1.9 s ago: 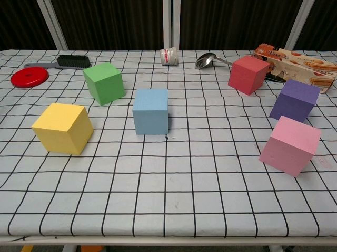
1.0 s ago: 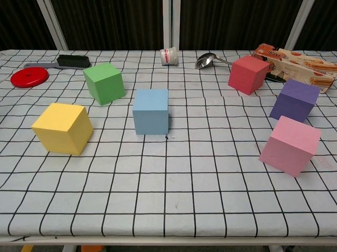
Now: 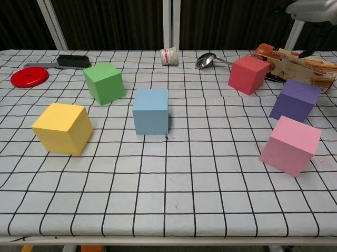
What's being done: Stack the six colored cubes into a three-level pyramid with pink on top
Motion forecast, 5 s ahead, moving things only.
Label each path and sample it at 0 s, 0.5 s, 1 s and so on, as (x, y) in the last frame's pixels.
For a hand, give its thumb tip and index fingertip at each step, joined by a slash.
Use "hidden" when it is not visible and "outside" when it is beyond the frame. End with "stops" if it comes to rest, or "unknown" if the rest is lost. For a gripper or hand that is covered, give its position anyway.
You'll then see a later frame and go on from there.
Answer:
red cube: (249, 75) (249, 75) (249, 75) (250, 76) (244, 59) (226, 56) (217, 81) (207, 98) (197, 102) (190, 103) (192, 110)
right robot hand: (300, 56)/(269, 16) (279, 76)/(244, 43) (266, 78)/(233, 46) (260, 79)/(231, 46) (256, 63)/(232, 22) (241, 59)/(211, 16) (227, 83)/(196, 43) (214, 100)/(184, 61) (203, 105)/(176, 65) (195, 107)/(171, 66) (197, 112)/(173, 70)

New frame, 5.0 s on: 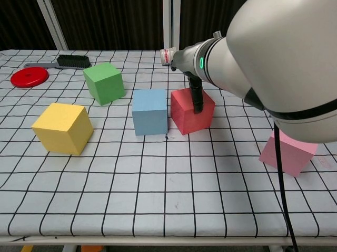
red cube: (192, 110) (192, 110) (192, 110) (192, 110) (191, 109) (190, 106) (190, 106) (187, 106) (183, 107) (180, 108) (178, 108)
right robot hand: (197, 112)/(173, 70) (195, 103)/(176, 58) (213, 96)/(183, 52) (212, 104)/(184, 64) (203, 107)/(177, 70) (200, 105)/(175, 67) (199, 106)/(176, 66) (195, 106)/(176, 66) (190, 107)/(172, 67) (185, 108)/(169, 68) (184, 107)/(169, 67)

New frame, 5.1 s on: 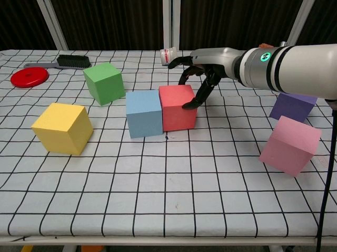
red cube: (178, 108) (176, 109) (175, 112) (175, 113) (175, 113) (175, 110) (172, 110) stops
blue cube: (144, 114) (143, 114) (141, 115) (141, 115) (141, 115) (141, 115) (139, 116) stops
right robot hand: (183, 107)/(169, 67) (182, 108)/(167, 69) (181, 113)/(165, 71) (181, 115)/(164, 71) (180, 112)/(165, 68) (181, 110)/(162, 66) (178, 110)/(160, 65) (177, 111)/(158, 66) (184, 104)/(166, 56) (221, 54)/(211, 9) (274, 27)/(274, 0)

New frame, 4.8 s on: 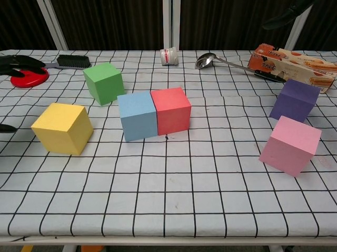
red cube: (171, 111) (171, 111) (171, 111) (171, 111) (171, 111) (171, 111) (171, 111) (172, 110) (174, 109) (178, 108) (181, 107)
blue cube: (137, 116) (137, 116) (137, 116) (137, 116) (137, 116) (137, 116) (137, 116) (138, 115) (141, 114) (145, 112) (148, 111)
yellow cube: (63, 129) (63, 129) (67, 116) (77, 110) (83, 114) (87, 120) (95, 121) (100, 120) (105, 117) (111, 116) (114, 115)
left robot hand: (16, 130)/(45, 65) (50, 133)/(77, 87) (57, 120)/(75, 80) (70, 113)/(80, 76) (78, 117)/(85, 80) (83, 123)/(88, 85) (93, 123)/(96, 87) (98, 122)/(101, 86) (104, 119)/(106, 84) (110, 117)/(113, 83) (113, 116)/(116, 83)
right robot hand: (263, 26)/(261, 0) (290, 28)/(295, 0) (294, 32)/(301, 0) (298, 35)/(306, 0) (301, 36)/(308, 0) (304, 37)/(311, 0) (305, 40)/(311, 0) (308, 43)/(308, 1) (312, 44)/(309, 1) (316, 46)/(313, 3) (316, 47)/(315, 4)

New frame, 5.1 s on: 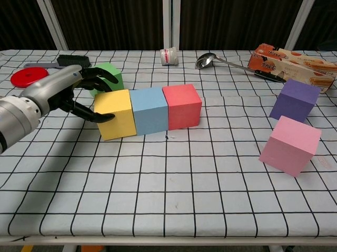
green cube: (104, 83) (104, 83) (104, 83) (104, 83) (104, 83) (104, 83) (104, 83) (104, 83) (104, 70) (109, 59) (129, 68)
left robot hand: (114, 116)/(117, 82) (116, 118)/(120, 84) (118, 121)/(120, 78) (116, 119)/(118, 68) (71, 74)/(66, 20) (89, 66)/(81, 22) (107, 78)/(98, 45) (109, 85)/(99, 54) (107, 64)/(94, 32) (111, 51)/(102, 12) (132, 64)/(131, 16)
right robot hand: (316, 47)/(315, 4) (318, 49)/(317, 9) (319, 52)/(318, 12) (320, 52)/(319, 13) (325, 43)/(327, 5) outside outside outside outside outside outside

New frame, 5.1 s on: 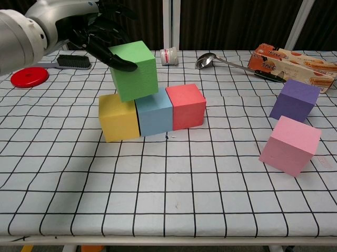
green cube: (133, 71) (135, 81) (133, 85) stops
left robot hand: (136, 67)/(137, 18) (137, 79)/(144, 28) (135, 83)/(142, 34) (135, 84)/(143, 36) (135, 85)/(142, 37) (134, 85)/(141, 38) (135, 86)/(142, 40) (135, 87)/(143, 41) (132, 88)/(142, 44) (114, 87)/(128, 38) (17, 81)/(0, 37)

